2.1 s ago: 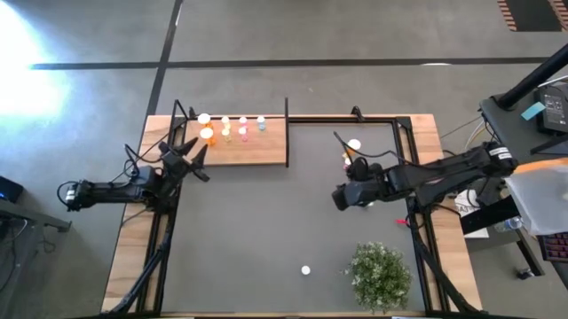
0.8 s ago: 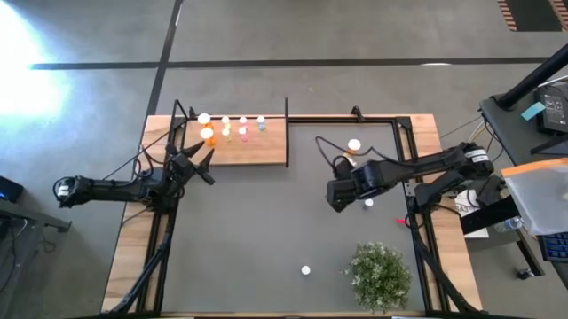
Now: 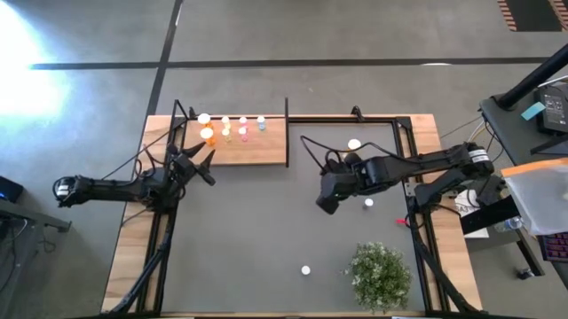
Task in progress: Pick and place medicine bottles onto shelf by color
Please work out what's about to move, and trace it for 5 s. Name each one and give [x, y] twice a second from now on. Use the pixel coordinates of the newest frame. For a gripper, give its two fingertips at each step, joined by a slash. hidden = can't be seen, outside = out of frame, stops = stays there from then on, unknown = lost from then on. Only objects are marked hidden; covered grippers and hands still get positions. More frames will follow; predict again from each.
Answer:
robot's left gripper: [206, 144]/[214, 150] [196, 139]/[204, 144] stops
robot's right gripper: [323, 186]/[330, 175] [339, 186]/[348, 175] [352, 188]/[362, 178] [356, 192]/[367, 184] [357, 191]/[369, 184] [358, 195]/[370, 189] [360, 198]/[372, 193] [357, 200]/[372, 197] [351, 201]/[372, 203] [352, 200]/[370, 207] [356, 203]/[365, 207]

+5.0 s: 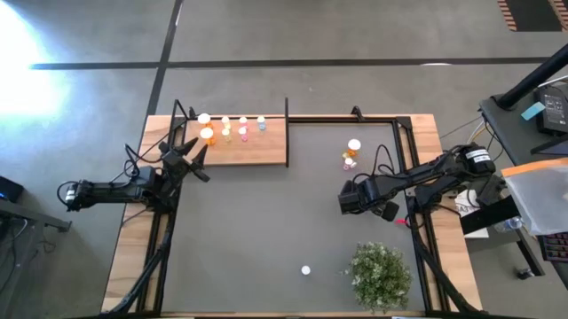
robot's right gripper: [356, 203]/[365, 207] [357, 204]/[363, 206] [342, 205]/[348, 208] [321, 201]/[325, 202] [300, 197]/[304, 195] [282, 188]/[287, 185] [275, 182]/[279, 179] [274, 178]/[278, 174] [267, 166]/[269, 160] [269, 178]/[270, 171] [266, 191]/[266, 185]

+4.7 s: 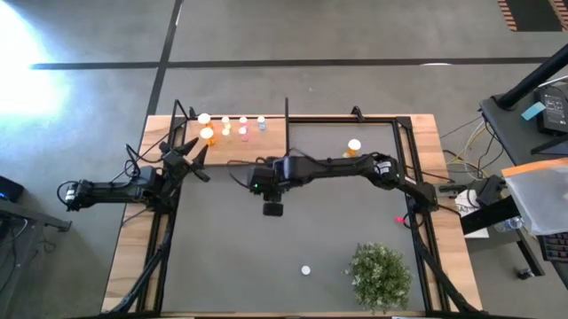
robot's right gripper: [265, 190]/[265, 184] [269, 191]/[269, 185] [273, 187]/[274, 182] [275, 182]/[278, 177] [275, 183]/[278, 179] [275, 183]/[280, 181] [276, 184]/[281, 181] [273, 184]/[282, 180] [274, 194]/[289, 187] [286, 229]/[300, 223] [296, 264]/[310, 256]

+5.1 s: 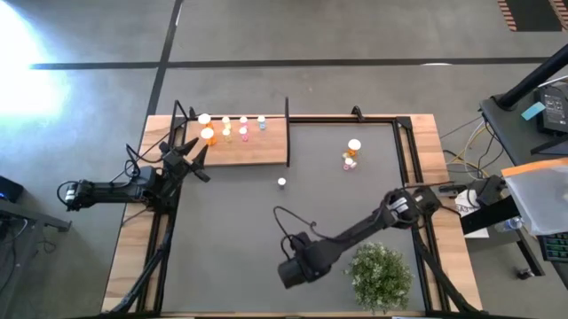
robot's right gripper: [297, 268]/[310, 260] [299, 280]/[309, 270] [299, 280]/[306, 272] [301, 278]/[306, 272] [300, 277]/[304, 273] [292, 264]/[297, 259] [288, 251]/[291, 249] [286, 259]/[293, 251] [290, 269]/[299, 260] [293, 269]/[297, 265] [287, 254]/[291, 250]

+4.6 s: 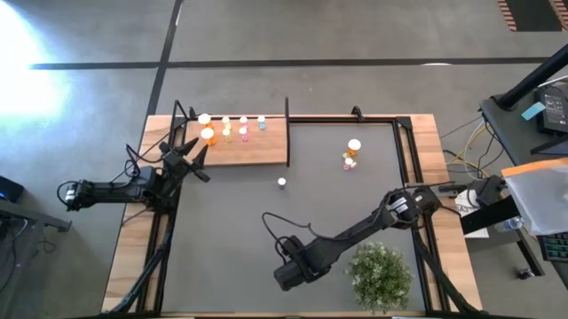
robot's right gripper: [293, 269]/[297, 265] [283, 246]/[287, 242] [274, 205]/[278, 201] [274, 194]/[277, 190] [275, 194]/[279, 190] [273, 194]/[277, 190] [270, 194]/[276, 188] [267, 193]/[279, 183] [269, 197]/[282, 187] [283, 197]/[294, 186] [297, 187]/[306, 180]

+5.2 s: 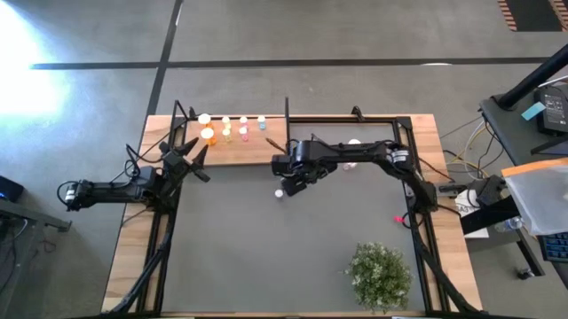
pink bottle with white cap: [347, 164] [347, 164] [347, 164] [347, 164] [347, 164] [347, 164] [342, 168] [329, 177] [315, 184] [302, 188] hidden
robot's right gripper: [304, 182]/[313, 176] [332, 164]/[341, 163] [339, 157]/[348, 158] [340, 158]/[349, 160] [340, 157]/[349, 159] [341, 158]/[345, 159] [336, 162]/[341, 163] [322, 172]/[327, 172] [306, 180]/[310, 180] [294, 183]/[299, 182] [289, 185]/[294, 184]

